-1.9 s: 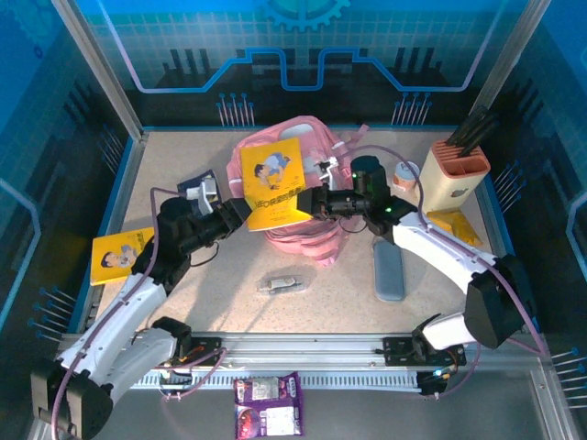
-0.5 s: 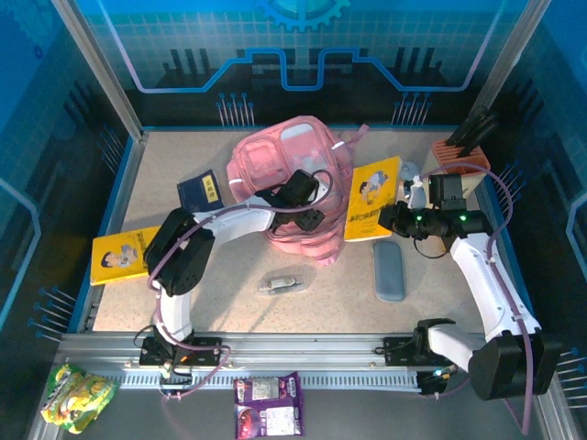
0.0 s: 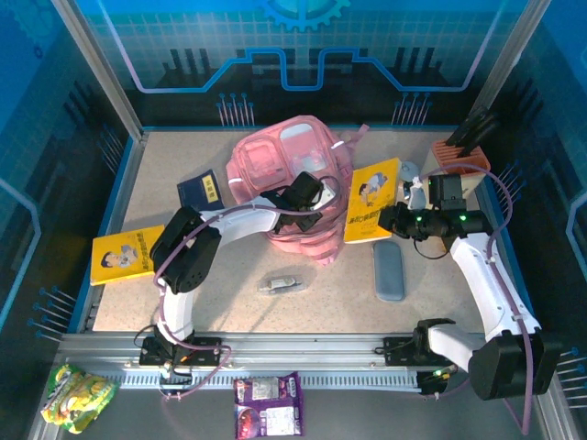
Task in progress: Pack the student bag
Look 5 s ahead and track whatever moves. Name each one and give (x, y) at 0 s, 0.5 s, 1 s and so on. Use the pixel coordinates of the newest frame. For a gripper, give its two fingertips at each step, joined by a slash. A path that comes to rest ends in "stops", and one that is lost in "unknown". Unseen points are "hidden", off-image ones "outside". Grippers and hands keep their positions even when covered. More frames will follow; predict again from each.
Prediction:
yellow illustrated book: (371, 202) (352, 203) (333, 205) (318, 205) (308, 202) (301, 199) (300, 195) (299, 191) hidden hidden hidden
pink backpack: (293, 186) (296, 186) (300, 186) (302, 187) (302, 190) (302, 192) (302, 192) (302, 192) (301, 193) stops
robot's left gripper: (309, 210)/(309, 210) (306, 184)/(307, 185) (307, 171)/(308, 172) (304, 164)/(305, 165) (303, 169)/(304, 170) (301, 171)/(302, 172) (302, 174)/(303, 174) (302, 175)/(303, 176) (301, 177)/(302, 178) (298, 189)/(305, 196) (251, 193)/(272, 197)
robot's right gripper: (377, 220)/(380, 222) (385, 230)/(388, 231) (350, 235)/(353, 236) (324, 216)/(326, 217) (309, 210)/(319, 213) (317, 223)/(332, 225) (307, 245)/(313, 245) (311, 218)/(316, 219) (317, 228)/(327, 228) (332, 233)/(349, 230) (311, 237)/(331, 229)

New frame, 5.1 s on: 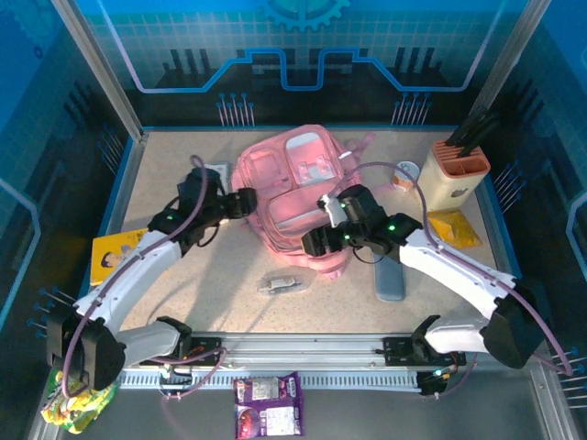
yellow illustrated book: (128, 254) (128, 254) (128, 254) (130, 254) (147, 259) (177, 269) (179, 270) (194, 266) (211, 259) (218, 257) (218, 257)
dark blue book: (202, 201) (202, 201) (202, 201) (202, 201) (202, 201) (202, 201) (202, 201) (205, 198) (210, 193) stops
robot's left gripper: (229, 197)/(252, 195) (153, 232)/(175, 211) (136, 241)/(150, 215) (144, 249)/(154, 223) (162, 259)/(172, 231) (185, 274)/(203, 246) (146, 268)/(161, 239) (156, 272)/(173, 245) (189, 253)/(213, 232) (181, 271)/(204, 247) (180, 295)/(199, 267)
robot's right gripper: (305, 242)/(325, 233) (285, 250)/(305, 240) (279, 247)/(299, 237) (276, 241)/(296, 232) (275, 235)/(295, 228) (280, 244)/(300, 236) (273, 247)/(294, 238) (274, 247)/(297, 237) (271, 245)/(293, 238) (237, 252)/(256, 243) (231, 251)/(250, 241)

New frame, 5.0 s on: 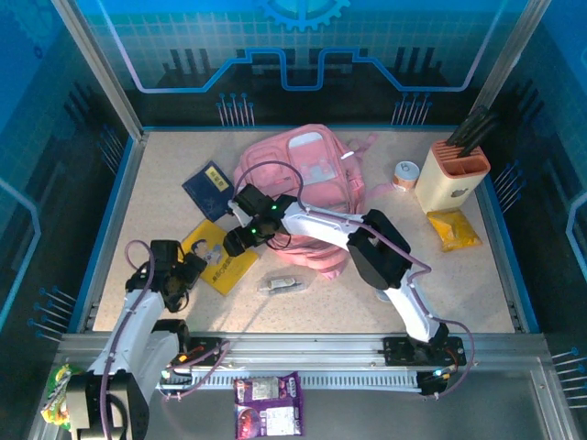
yellow illustrated book: (218, 257) (215, 258) (212, 261) (210, 263) (209, 264) (202, 264) (199, 264) (199, 264) (199, 264) (206, 259) (224, 234)
robot's left gripper: (180, 295)/(199, 267) (182, 291)/(199, 262) (182, 290)/(197, 261) (183, 290)/(198, 262) (183, 290)/(197, 263) (184, 290)/(197, 264) (184, 290)/(197, 264) (184, 290)/(198, 264) (184, 289)/(197, 264) (188, 286)/(202, 258) (193, 253)/(206, 226)
robot's right gripper: (231, 251)/(250, 241) (230, 265)/(247, 254) (232, 264)/(248, 256) (225, 264)/(243, 257) (218, 267)/(236, 261) (213, 267)/(228, 263) (211, 262)/(225, 261) (214, 261)/(223, 261) (217, 261)/(221, 261) (219, 256)/(219, 256) (228, 220)/(228, 220)

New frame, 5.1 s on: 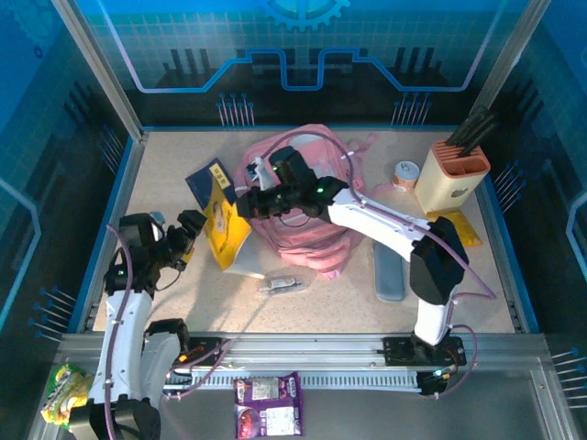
yellow illustrated book: (227, 228) (238, 218) (248, 208) (249, 210) (253, 207) (267, 185) (282, 163) (288, 155) (289, 156) (315, 167) (367, 192)
robot's left gripper: (193, 247)/(205, 220) (224, 233)/(230, 210) (241, 224)/(243, 205) (241, 232)/(243, 219) (238, 239)/(239, 235) (233, 223)/(234, 221) (258, 177)/(259, 176) (273, 164)/(273, 163) (267, 171)/(268, 170) (267, 184)/(272, 182) (290, 217)/(302, 223)
robot's right gripper: (234, 213)/(234, 213) (255, 187)/(255, 187) (255, 184)/(255, 184) (265, 196)/(266, 197) (273, 211)/(274, 211) (279, 210)/(296, 217) (297, 194)/(311, 204) (309, 179)/(312, 190) (315, 182)/(316, 186) (327, 189)/(327, 190) (381, 212)/(383, 213)

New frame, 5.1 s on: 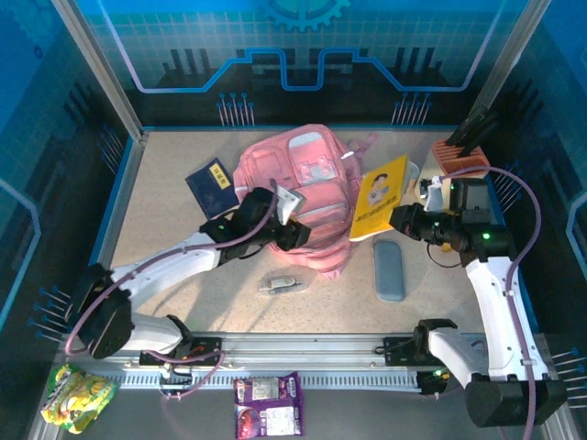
yellow illustrated book: (379, 198) (382, 209) (382, 211) (381, 212) (380, 213) (377, 217) (374, 220) (373, 222) (374, 222) (377, 220) (374, 216)
robot's left gripper: (297, 223)/(309, 231) (324, 236)/(333, 246) (323, 239)/(331, 247) (327, 243)/(331, 248) (328, 236)/(328, 236) (326, 230)/(326, 230) (332, 233)/(333, 234) (337, 221)/(344, 224) (322, 213)/(337, 229) (325, 217)/(326, 217) (319, 183)/(320, 183)
robot's right gripper: (388, 217)/(390, 218) (394, 227)/(396, 228) (393, 229)/(395, 230) (392, 230)/(394, 231) (392, 230)/(394, 231) (392, 235)/(394, 236) (384, 235)/(386, 236) (384, 235)/(385, 236) (384, 235)/(385, 236) (387, 233)/(389, 234) (391, 234)/(393, 235)

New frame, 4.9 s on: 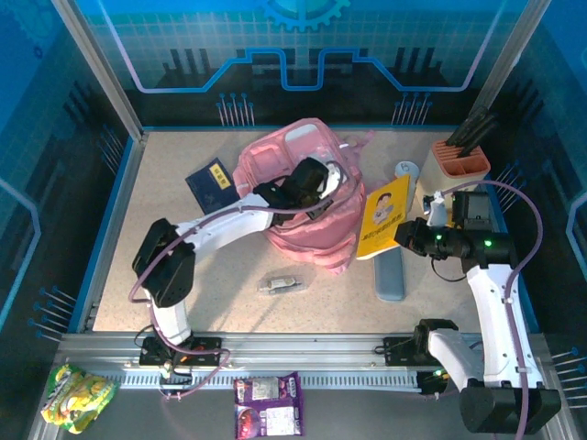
yellow illustrated book: (383, 216) (335, 213) (304, 198) (299, 194) (298, 189) hidden hidden hidden hidden hidden hidden
robot's left gripper: (321, 193)/(322, 193) (314, 172)/(314, 173) (312, 170)/(313, 170) (312, 169)/(313, 169) (312, 169)/(313, 170) (310, 173)/(311, 174) (288, 180)/(307, 187) (229, 180)/(254, 176) (206, 173)/(229, 163) (205, 171)/(227, 160) (203, 185)/(224, 175)
robot's right gripper: (394, 234)/(396, 235) (347, 227)/(349, 228) (317, 207)/(320, 209) (325, 214)/(334, 218) (314, 215)/(316, 216) (326, 223)/(331, 224) (333, 224)/(348, 222) (316, 224)/(338, 218) (311, 224)/(335, 219) stops

